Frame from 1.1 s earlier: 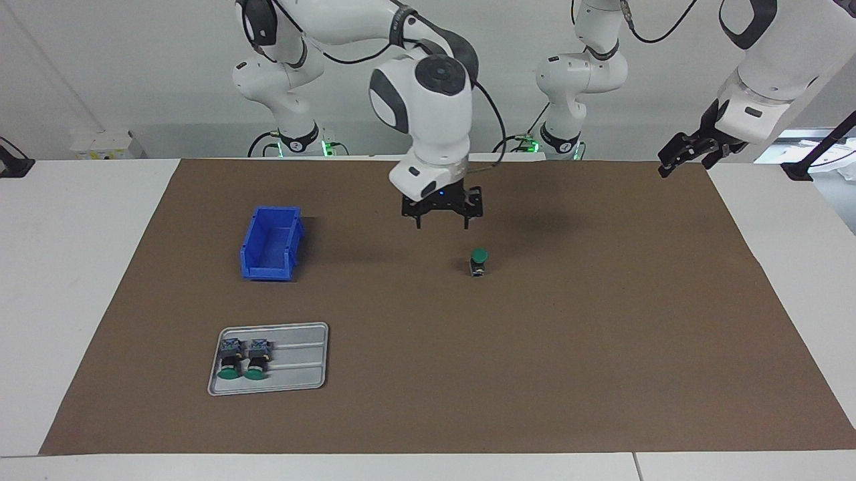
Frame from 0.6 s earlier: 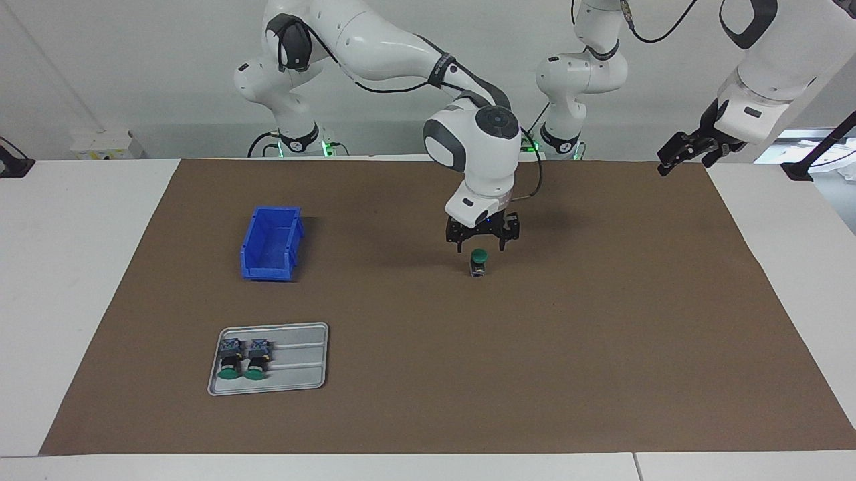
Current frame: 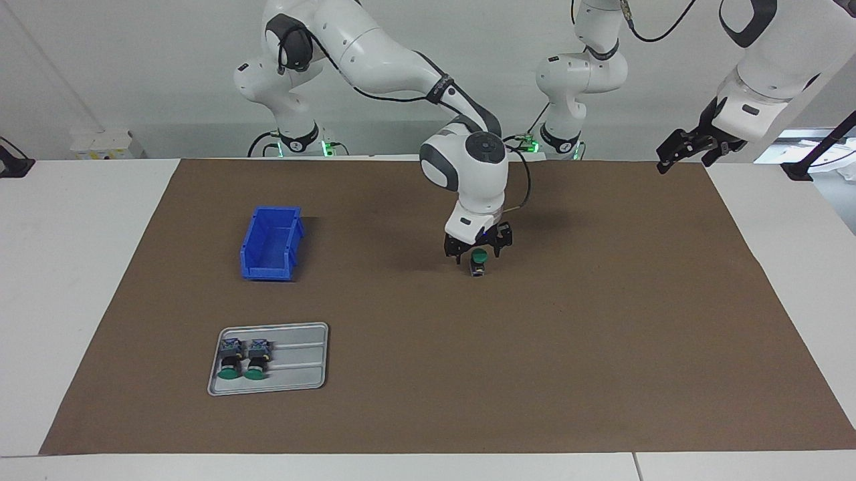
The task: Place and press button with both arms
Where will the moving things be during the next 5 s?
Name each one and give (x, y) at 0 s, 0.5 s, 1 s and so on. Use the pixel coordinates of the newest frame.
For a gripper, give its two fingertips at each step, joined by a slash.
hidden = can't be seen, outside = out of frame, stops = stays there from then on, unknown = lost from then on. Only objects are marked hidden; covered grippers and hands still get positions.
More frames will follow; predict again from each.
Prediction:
green push button: (477, 262) (472, 262) (466, 263) (431, 258) (286, 231) (262, 233) (263, 240) (268, 245) stops
robot's right gripper: (459, 262)/(494, 256) (459, 261)/(491, 256) (469, 261)/(482, 258) (424, 255)/(439, 254) (281, 227)/(297, 226) (256, 229)/(271, 228) (256, 237)/(270, 236) (261, 241)/(275, 239) (264, 245)/(277, 243) (262, 245)/(281, 243) (254, 238)/(275, 235)

